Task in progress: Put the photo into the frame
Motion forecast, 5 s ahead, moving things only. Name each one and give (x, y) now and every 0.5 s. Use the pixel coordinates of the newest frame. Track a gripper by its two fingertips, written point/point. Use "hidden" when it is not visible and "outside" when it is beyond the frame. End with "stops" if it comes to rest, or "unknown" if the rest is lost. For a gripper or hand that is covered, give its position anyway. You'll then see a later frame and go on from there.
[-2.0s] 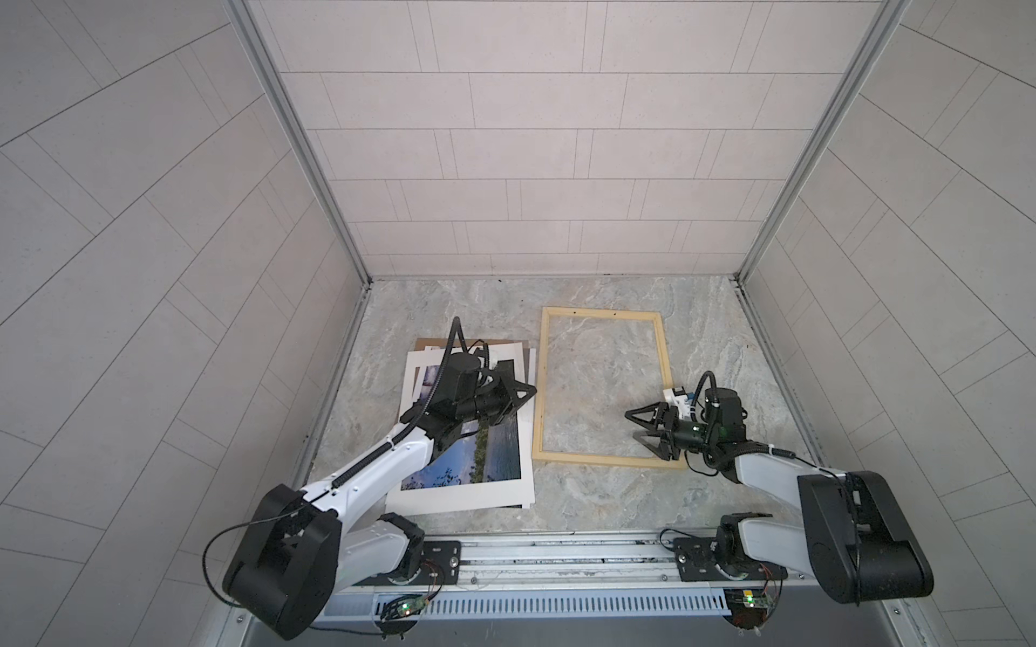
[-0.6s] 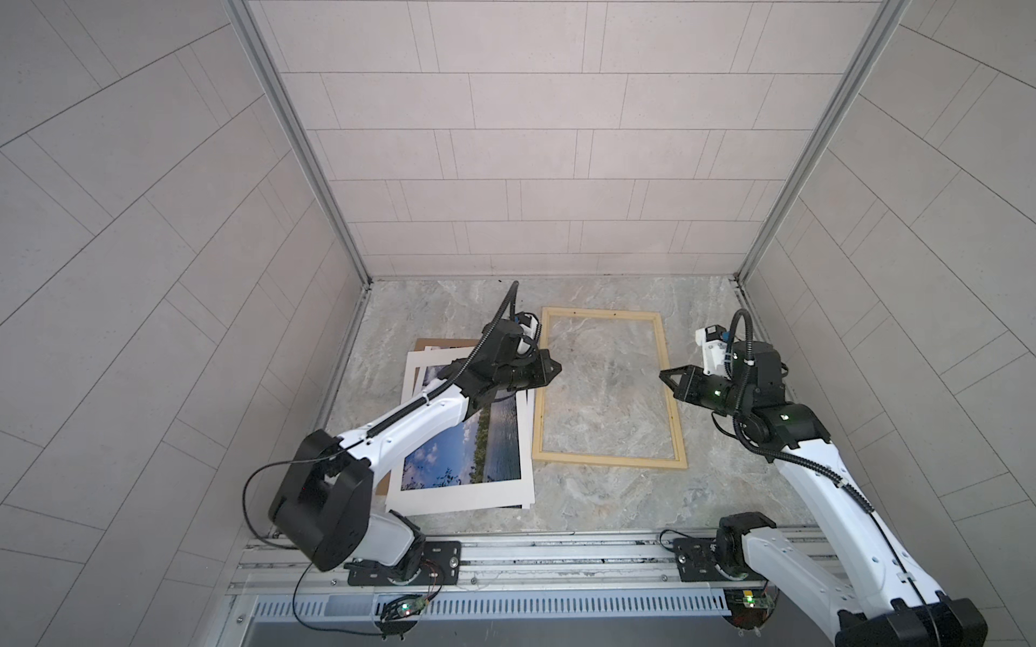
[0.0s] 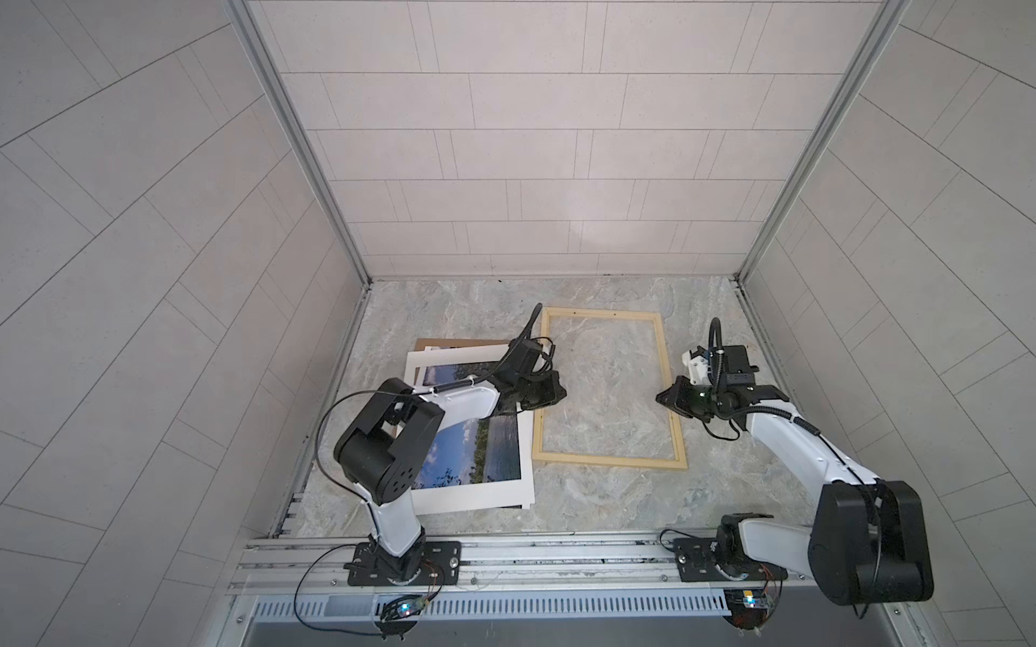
left gripper: (567, 391)/(565, 395) (563, 401)/(562, 404) (561, 409)/(559, 412) (557, 412)/(557, 415) stops
right gripper: (656, 396)/(656, 400) (654, 410)/(655, 413) (653, 423)/(654, 426) (651, 425)/(652, 428) (653, 427)/(654, 432) (653, 429)/(653, 433) (652, 433)/(652, 436) (653, 431)/(655, 436) (659, 419)/(664, 429) stops

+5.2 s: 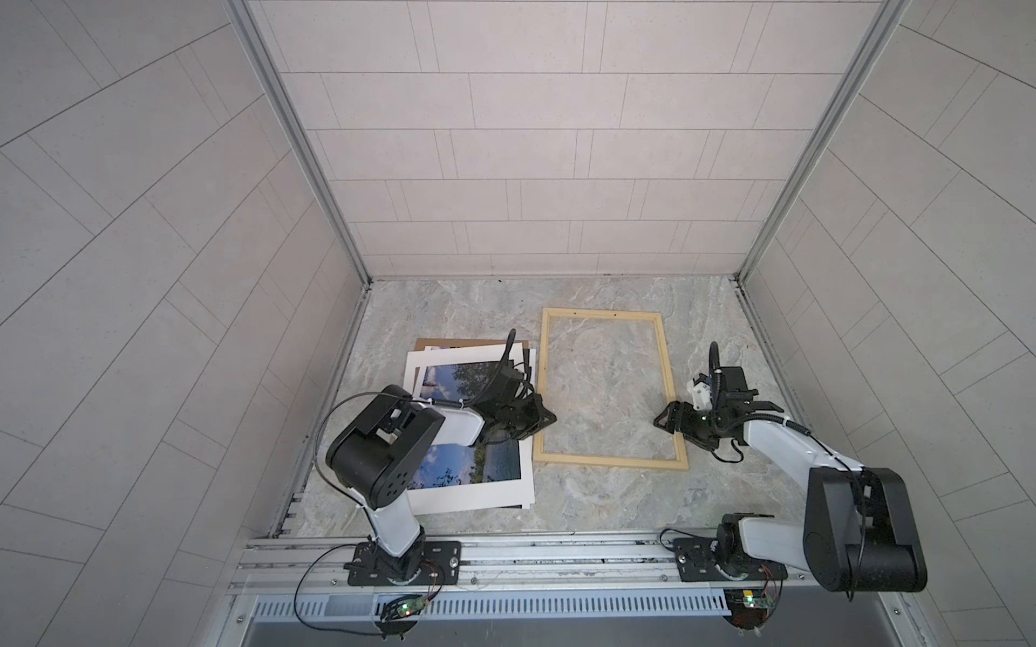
clear plastic sheet: (605, 385) (607, 382) (606, 378) (605, 375) (605, 375) (605, 374) (608, 370) (611, 363) (611, 364) (610, 369) (608, 372)
left gripper: (557, 417)/(557, 421) (562, 400)/(562, 403) (560, 391)/(559, 394) (559, 384)/(557, 388) (559, 390)/(557, 393) (561, 399)/(559, 404) (565, 397)/(564, 401) (570, 389)/(570, 393) (571, 391)/(571, 395) (569, 399)/(569, 402) (567, 404)/(566, 407)
right gripper: (652, 422)/(665, 430) (657, 412)/(669, 425) (652, 412)/(667, 428) (648, 410)/(665, 429) (651, 407)/(661, 422) (650, 403)/(654, 410) (656, 391)/(658, 395) (663, 374)/(665, 378) (663, 375)/(665, 379) (660, 388)/(661, 392) (658, 397)/(658, 400)

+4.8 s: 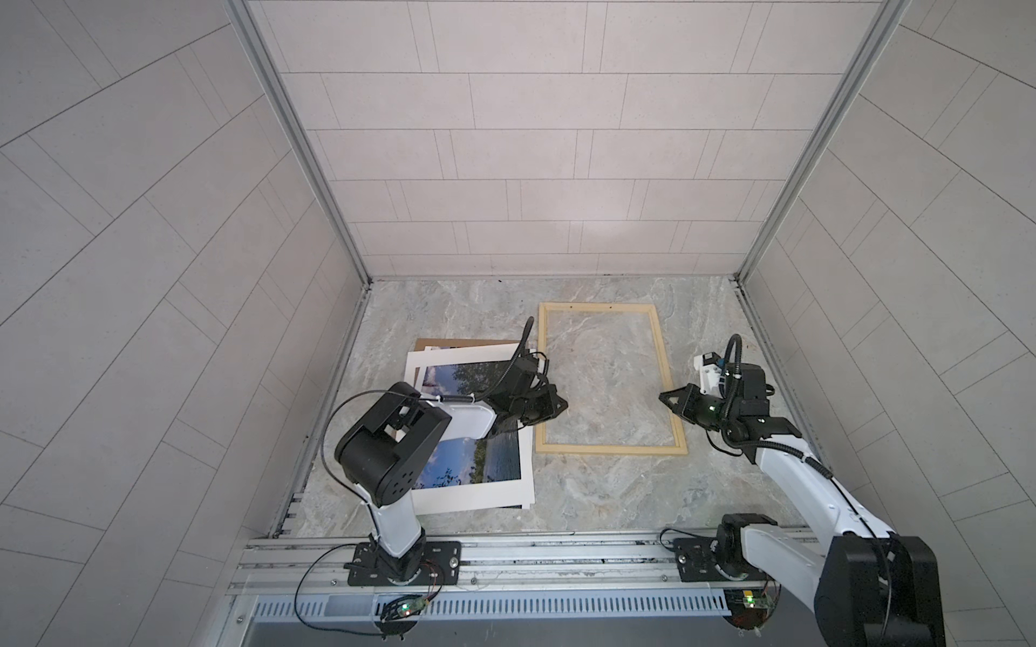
right gripper: (659, 395)/(659, 398) (658, 400)/(658, 403) (657, 406)/(657, 409) (656, 412)/(657, 416) (656, 411)/(658, 414) (658, 398)/(659, 401) (656, 399)/(656, 404) (656, 405)/(656, 410) (656, 411)/(656, 416) (654, 418)/(656, 422) (655, 421)/(655, 426)

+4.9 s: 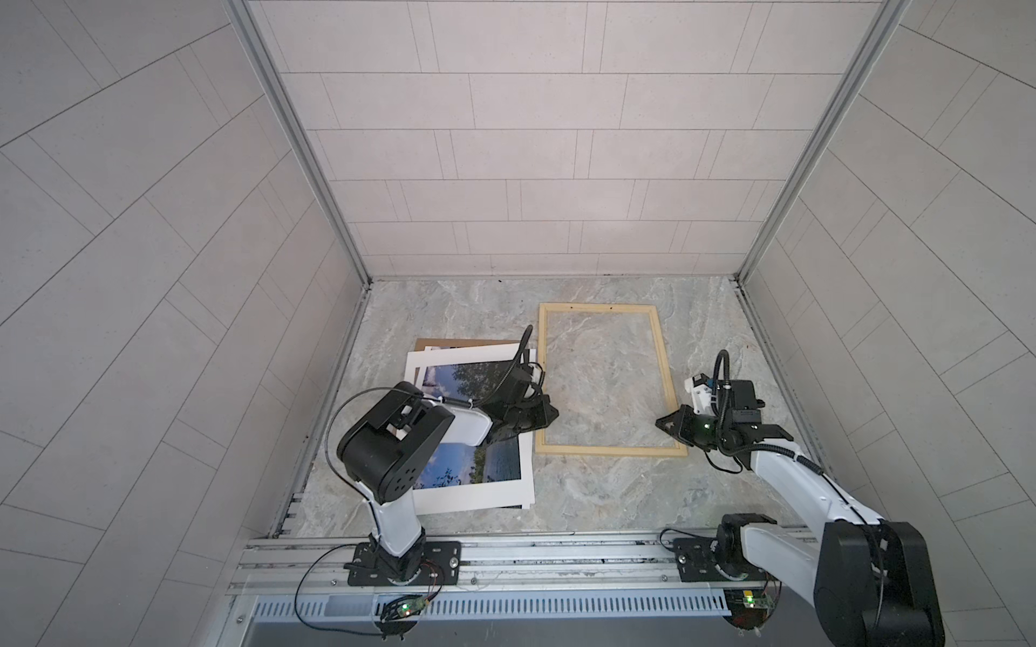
left gripper: (560, 412)/(559, 416) (559, 412)/(559, 416) (559, 412)/(559, 416) (559, 412)/(559, 416) (562, 412)/(561, 416) (560, 411)/(557, 417) (551, 412)/(546, 418) (545, 408)/(537, 413) (553, 414)/(545, 419) (565, 420)/(555, 425) (566, 416)/(557, 421)
right gripper: (656, 421)/(656, 425) (651, 424)/(654, 429) (665, 406)/(675, 419) (657, 417)/(669, 427) (655, 417)/(668, 426) (653, 413)/(667, 423) (654, 409)/(668, 421) (659, 408)/(672, 421) (663, 411)/(676, 423) (667, 420)/(681, 432) (674, 411)/(688, 427)

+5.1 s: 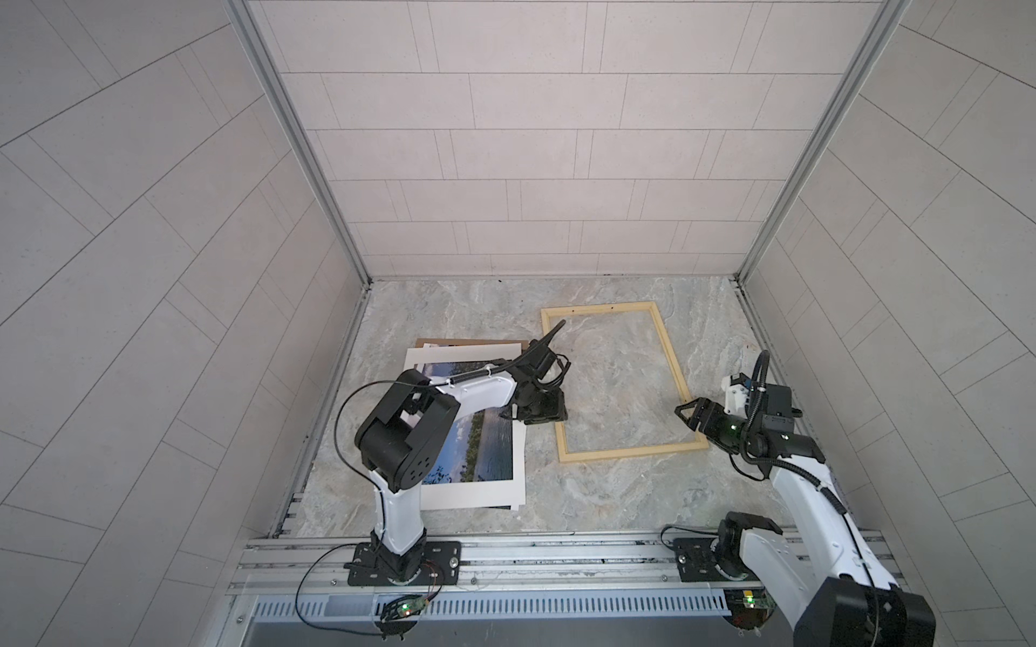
left gripper: (567, 416)/(557, 421) (500, 408)/(484, 416) (477, 458)/(456, 469) (476, 469)/(453, 482) (481, 474)/(458, 487) (486, 472)/(463, 485) (478, 480)/(457, 491) (474, 487)/(454, 498) (480, 488)/(460, 499) stops
right gripper: (675, 409)/(690, 425) (610, 398)/(628, 416) (524, 476)/(546, 487) (505, 484)/(524, 493) (500, 484)/(521, 493) (499, 481)/(520, 489) (503, 481)/(522, 490) (506, 481)/(524, 491) (504, 478)/(523, 488) stops

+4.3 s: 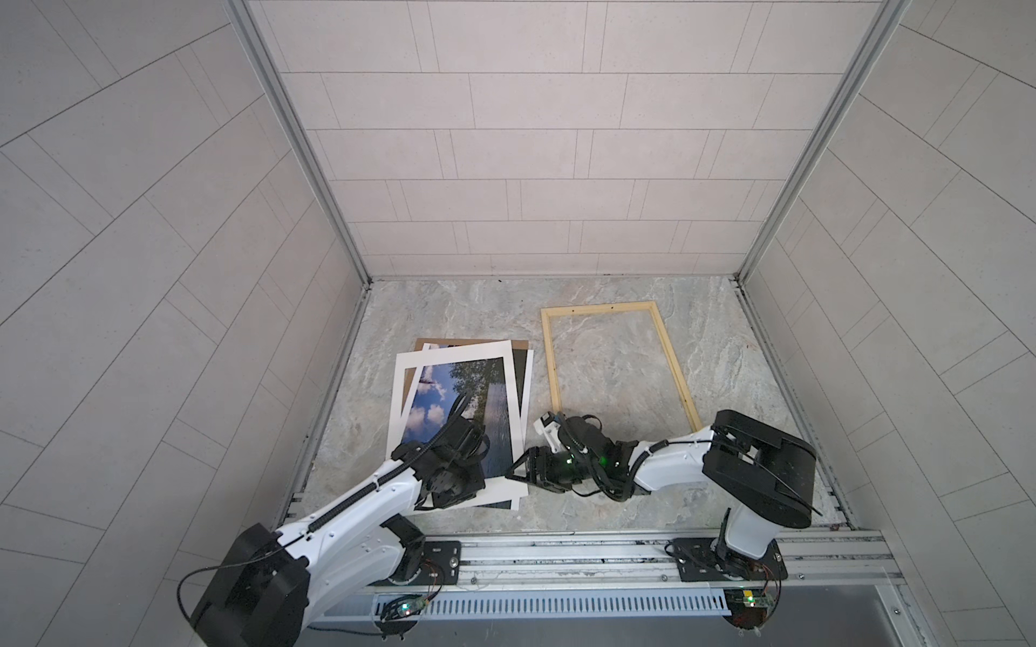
white mat border: (455, 424) (454, 424) (454, 425) (453, 425) (458, 417) (458, 416) (464, 417) (493, 419) (529, 410) (552, 405) (554, 405)
left gripper: (482, 487)/(461, 498) (483, 484)/(464, 494) (483, 480)/(466, 491) (484, 477)/(468, 487) (499, 391)/(486, 401) (502, 379)/(489, 388) (506, 372)/(493, 381) (487, 356)/(481, 370) (507, 421)/(499, 435) (522, 453)/(514, 467) (515, 432)/(512, 447)
right gripper: (505, 474)/(523, 484) (506, 473)/(521, 483) (507, 473)/(519, 481) (508, 472)/(516, 480) (520, 471)/(526, 477) (521, 478)/(526, 483) (529, 472)/(533, 477) (568, 432)/(571, 437) (610, 402)/(612, 407) (637, 385)/(639, 391) (638, 401)/(646, 414)

